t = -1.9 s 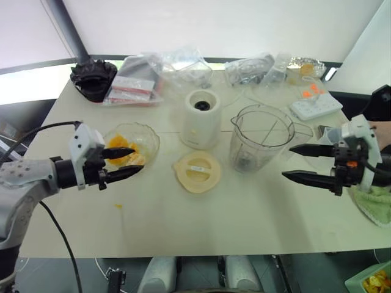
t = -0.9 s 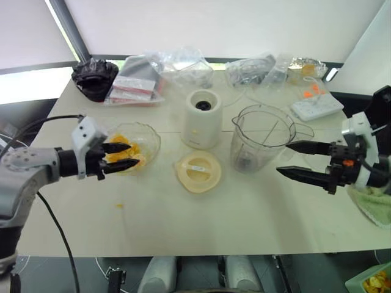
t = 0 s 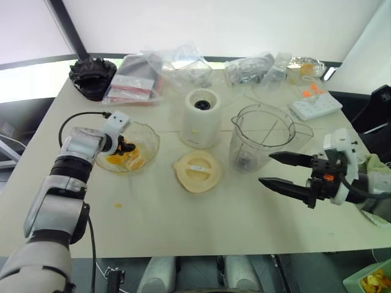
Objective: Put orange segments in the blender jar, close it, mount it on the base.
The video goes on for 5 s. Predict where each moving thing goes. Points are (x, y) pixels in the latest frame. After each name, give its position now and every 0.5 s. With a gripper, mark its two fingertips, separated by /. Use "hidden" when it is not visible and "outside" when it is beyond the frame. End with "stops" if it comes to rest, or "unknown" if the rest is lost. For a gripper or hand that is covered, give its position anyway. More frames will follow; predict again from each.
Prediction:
orange segment: (133, 149) (133, 149) (133, 150) (133, 151) (133, 143) (131, 137) (135, 129) (153, 101) (207, 79) (256, 96) (261, 109)
left gripper: (132, 145)/(136, 148) (137, 147)/(140, 149) (140, 148)/(141, 150) (138, 147)/(138, 150) (136, 137)/(136, 140) (134, 130)/(133, 134) (137, 123)/(137, 126) (156, 94)/(155, 98) (212, 71)/(211, 75) (262, 88)/(262, 91) (265, 99)/(274, 118)
right gripper: (268, 155)/(258, 179) (269, 157)/(258, 181) (269, 157)/(259, 181) (270, 156)/(259, 179) (271, 157)/(259, 180) (271, 158)/(259, 181) (271, 160)/(259, 183) (273, 166)/(260, 188) (278, 173)/(262, 194) (288, 182)/(266, 201) (295, 188)/(271, 207)

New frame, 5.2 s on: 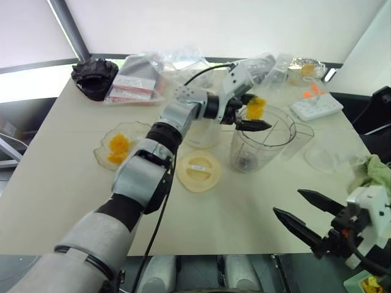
orange segment: (255, 109) (240, 155) (240, 155) (240, 155) (240, 155) (240, 155) (240, 155) (239, 155) stops
left gripper: (258, 96)/(272, 126) (278, 101)/(278, 132) (229, 88)/(238, 111) (197, 139)/(205, 160) (203, 168)/(215, 190) (203, 163)/(216, 184) (200, 162)/(213, 182) (199, 161)/(212, 182) (199, 161)/(212, 182) (198, 161)/(212, 183) (197, 162)/(210, 185)
right gripper: (298, 190)/(273, 208) (304, 190)/(278, 206) (319, 185)/(290, 198) (362, 173)/(330, 176) (370, 164)/(348, 168) (373, 156)/(352, 162) (371, 153)/(351, 158) (369, 152)/(349, 157) (368, 152)/(352, 156) (361, 154)/(358, 156) (358, 155)/(354, 156)

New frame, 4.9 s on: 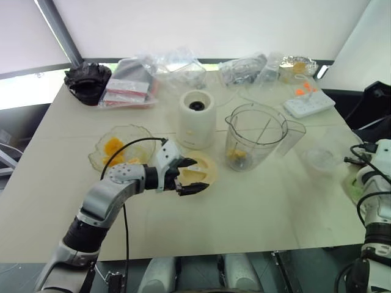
translucent plastic measuring cup: (329, 150) (319, 154) (314, 160) (313, 162) (312, 161) (315, 163) (314, 163) (311, 166) stops
right gripper: (360, 154)/(356, 156) (351, 158)/(347, 160) (347, 164)/(343, 165) (347, 166)/(342, 168) (354, 162)/(331, 167) (358, 162)/(338, 169) (356, 163)/(334, 169) (351, 173)/(327, 177) (349, 181)/(325, 184) (353, 178)/(330, 180) (354, 176)/(332, 178)

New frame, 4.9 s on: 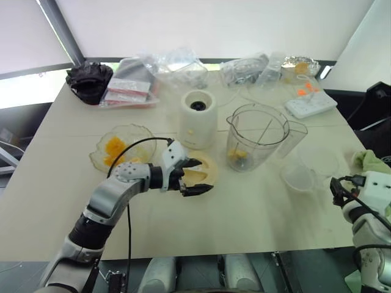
translucent plastic measuring cup: (310, 168) (310, 168) (315, 170) (315, 159) (339, 127) (339, 90) (322, 89) (310, 100) (305, 103) (304, 103) (316, 115)
left gripper: (203, 163)/(214, 186) (202, 162)/(214, 186) (202, 162)/(214, 186) (202, 161)/(214, 184) (199, 154)/(211, 176) stops
right gripper: (356, 176)/(333, 178) (348, 174)/(329, 178) (343, 173)/(335, 176) (344, 161)/(339, 163) (361, 136)/(357, 138) (371, 95)/(367, 100) (354, 88)/(351, 94) (339, 93)/(335, 99) (334, 94)/(331, 100) (333, 94)/(330, 100) (343, 110)/(339, 115)

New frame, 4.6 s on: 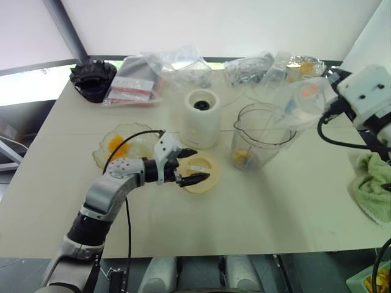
translucent plastic measuring cup: (304, 103) (319, 118) (334, 132) (345, 146) (339, 149) (334, 152) stops
left gripper: (199, 152)/(211, 175) (199, 153)/(211, 175) (199, 153)/(211, 176) (199, 154)/(211, 177) (197, 154)/(209, 177) (195, 154)/(207, 177) (189, 157)/(194, 173) (192, 159)/(191, 171) (196, 158)/(194, 178) (202, 165)/(201, 177) (197, 161)/(197, 170)
right gripper: (332, 94)/(329, 100) (345, 114)/(342, 119) (358, 135)/(354, 138) (367, 153)/(362, 155) (368, 161)/(355, 164) (370, 169)/(347, 173) (357, 174)/(328, 178) (324, 173)/(294, 183) (307, 172)/(278, 187) (306, 168)/(277, 183) (316, 157)/(285, 170)

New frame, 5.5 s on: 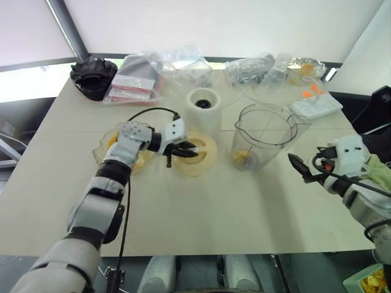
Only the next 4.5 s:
orange segment: (242, 156) (242, 156) (239, 155) (238, 153) (235, 152) (216, 167) (209, 175) stops
clear blender jar: (261, 136) (261, 136) (259, 136) (260, 132) (255, 132) (232, 145) (223, 154) stops
cream blender lid: (194, 153) (192, 142) (192, 139) (192, 136) (183, 109) (208, 90) (232, 110) (227, 138) (233, 138) (223, 148)
left gripper: (196, 146)/(199, 154) (192, 135)/(195, 143) (193, 132)/(197, 140) (192, 129)/(197, 137) (181, 100)/(188, 109) (205, 79)/(212, 90) (231, 98)/(236, 111) (230, 126)/(233, 138) (236, 129)/(238, 140) (228, 139)/(229, 149)
right gripper: (318, 148)/(288, 153) (312, 136)/(286, 140) (302, 132)/(278, 138) (289, 132)/(280, 136) (283, 135)/(277, 137) (261, 145)/(255, 147) (254, 155)/(249, 157) stops

